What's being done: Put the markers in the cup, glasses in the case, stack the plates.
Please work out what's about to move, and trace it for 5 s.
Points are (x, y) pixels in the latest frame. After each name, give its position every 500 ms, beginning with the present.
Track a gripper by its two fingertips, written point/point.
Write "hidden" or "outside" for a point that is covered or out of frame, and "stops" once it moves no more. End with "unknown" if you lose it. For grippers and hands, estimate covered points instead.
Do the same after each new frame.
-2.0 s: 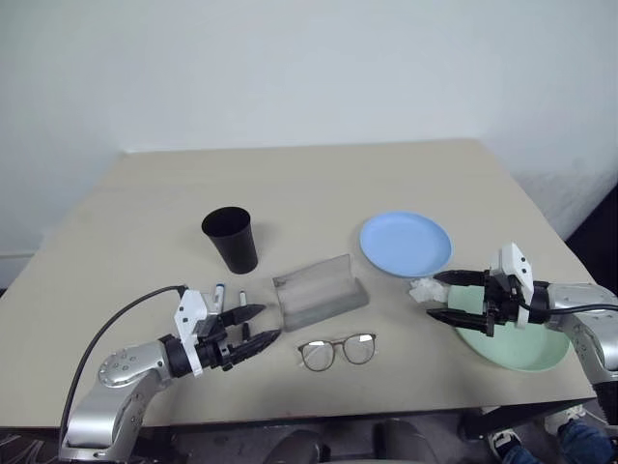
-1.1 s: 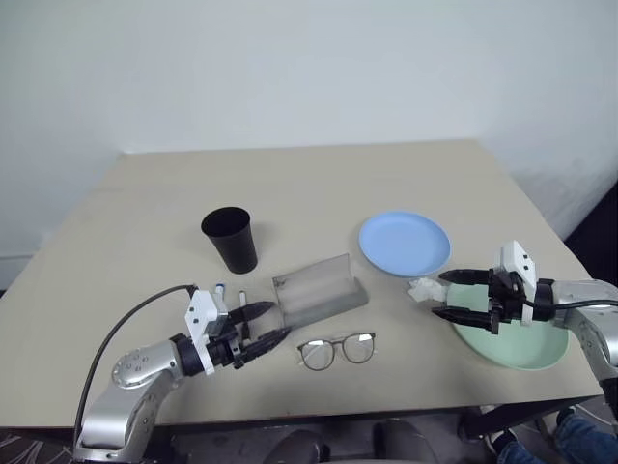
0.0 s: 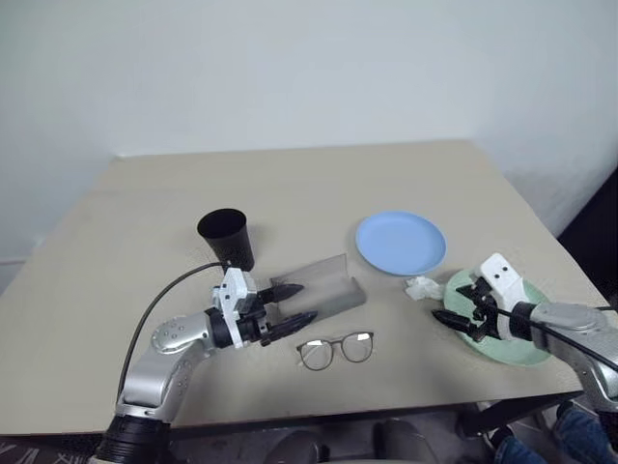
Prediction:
green plate: (500, 317) (500, 317) (503, 298) (506, 279) (508, 252) (447, 215) (405, 228) (397, 236) stops
crumpled white tissue: (430, 289) (430, 289) (430, 289) (430, 289) (430, 289) (430, 289) (430, 289) (429, 288) (427, 287) (423, 280) (417, 269)
left gripper: (304, 287)/(318, 313) (321, 289)/(332, 317) (323, 288)/(335, 316) (326, 287)/(338, 315) (326, 286)/(338, 314) (321, 277)/(333, 304) stops
right gripper: (456, 289)/(431, 311) (458, 294)/(430, 311) (459, 283)/(442, 295) (459, 272)/(453, 280) (464, 253)/(460, 259) (419, 235)/(416, 240) (390, 251)/(387, 256) (397, 261)/(393, 270) (418, 265)/(412, 282) (424, 270)/(418, 286) (420, 262)/(415, 274)

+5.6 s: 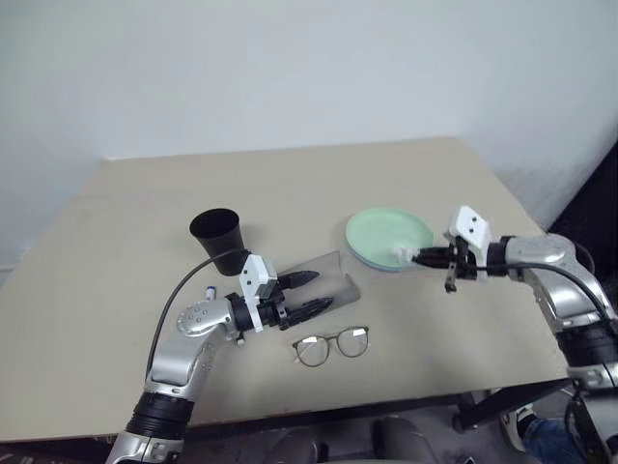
crumpled white tissue: (410, 256) (399, 244) (385, 248) (376, 251) stops
eyeglasses: (332, 345) (331, 345) (329, 344) (327, 344) (327, 344) (328, 344) (329, 342) (324, 317) (318, 286) (312, 279) (310, 277)
left gripper: (320, 274)/(334, 300) (319, 276)/(332, 303) (319, 279)/(330, 308) (320, 289)/(325, 319) (323, 313)/(318, 343) (334, 326)/(330, 346) (333, 333)/(331, 336) (327, 308)/(326, 312) (320, 278)/(319, 282) (313, 271)/(311, 276) (311, 269)/(309, 274)
right gripper: (415, 252)/(411, 259) (412, 252)/(408, 267) (408, 266)/(404, 292) (405, 279)/(399, 312) (402, 276)/(393, 309) (401, 275)/(391, 306) stops

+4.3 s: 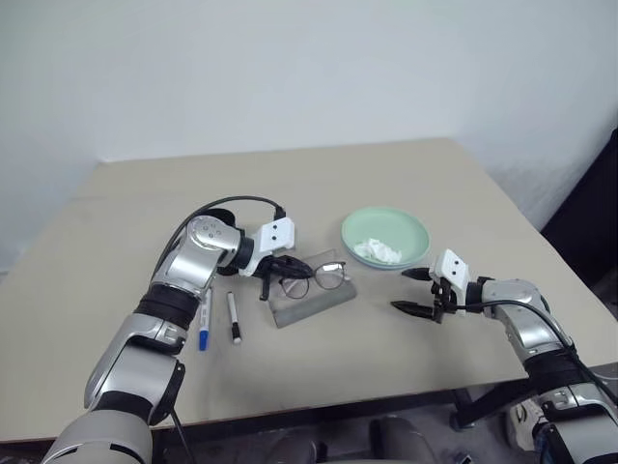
eyeglasses: (313, 279) (311, 278) (310, 279) (309, 296) (308, 295) (305, 297) (305, 297) hidden hidden hidden hidden
gray glasses case: (307, 289) (305, 287) (304, 286) (308, 292) (310, 294) (310, 294) (310, 295) (313, 308) (315, 319) stops
left gripper: (314, 272)/(312, 276) (312, 270)/(310, 275) (311, 271)/(309, 276) (310, 291)/(308, 296) (314, 287)/(314, 305) (326, 244)/(329, 260) (301, 253)/(303, 257) (305, 287)/(305, 292) (305, 292)/(307, 296) (265, 265)/(277, 276) (238, 273)/(261, 280)
right gripper: (401, 273)/(390, 303) (401, 273)/(390, 303) (400, 274)/(389, 304) (400, 274)/(389, 304) (399, 275)/(388, 304) (398, 275)/(387, 304) (389, 268)/(380, 300) (384, 264)/(377, 297) (383, 264)/(375, 297) (376, 265)/(368, 299) (370, 266)/(363, 299)

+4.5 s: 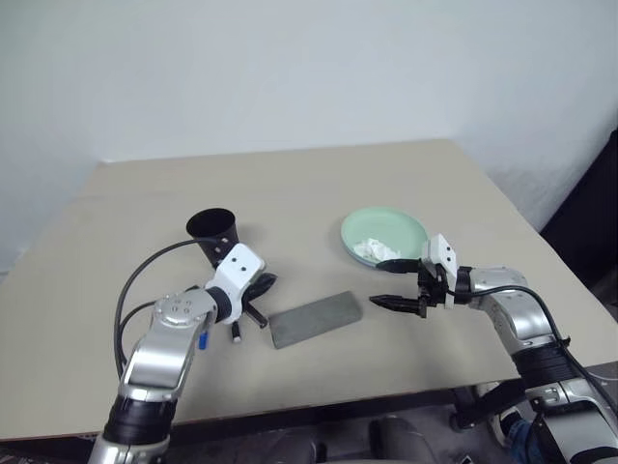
green plate: (384, 236) (382, 236) (380, 236) (380, 236) (380, 236) (380, 236) (380, 236) (380, 236) (380, 236) (376, 236) (368, 235)
crumpled white tissue: (376, 251) (374, 251) (372, 251) (371, 250) (371, 250) (371, 250) (371, 250) (371, 250) (371, 250) (368, 250) (360, 250)
gray glasses case: (315, 319) (313, 319) (311, 320) (310, 320) (310, 320) (310, 320) (310, 320) (310, 320) (310, 320) (307, 321) (300, 322)
marker with black cap: (233, 318) (231, 318) (229, 318) (229, 318) (225, 317) (251, 288) (224, 191) hidden hidden hidden hidden
marker with blue cap: (204, 319) hidden hidden hidden hidden (201, 319) (201, 319) (201, 319) (200, 320) (194, 323) (187, 327)
left gripper: (265, 265)/(277, 276) (238, 273)/(261, 280) (211, 281)/(246, 283) (202, 292)/(241, 292) (217, 294)/(231, 293) (253, 268)/(262, 269) (222, 166)/(233, 167) (193, 145)/(218, 150) (196, 148)/(230, 156) (205, 183)/(239, 193) (175, 242)/(210, 247)
right gripper: (376, 265)/(368, 299) (370, 266)/(363, 299) (365, 268)/(359, 299) (365, 268)/(359, 299) (364, 267)/(358, 298) (365, 264)/(357, 295) (366, 262)/(357, 292) stops

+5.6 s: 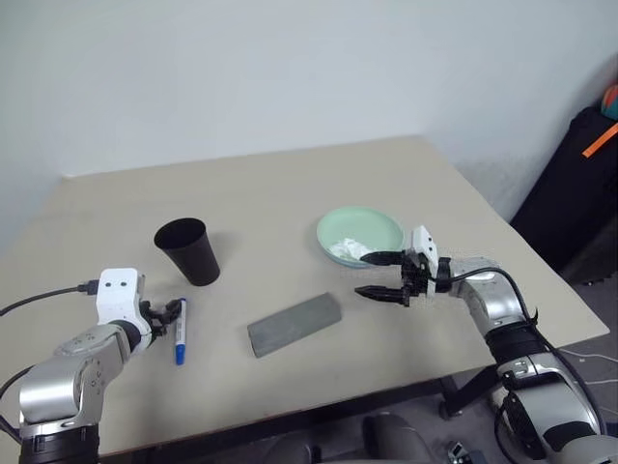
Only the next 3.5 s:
marker with blue cap: (181, 331) (171, 335) (168, 335) (182, 297) (194, 207) hidden hidden hidden
left gripper: (146, 303)/(180, 302) (152, 311)/(184, 311) (161, 312)/(180, 313) (181, 273)/(194, 275) (192, 181)/(206, 184) (185, 158)/(205, 162) (180, 163)/(211, 169) (194, 173)/(229, 184)
right gripper: (360, 258)/(353, 289) (355, 250)/(350, 283) (354, 247)/(350, 281) stops

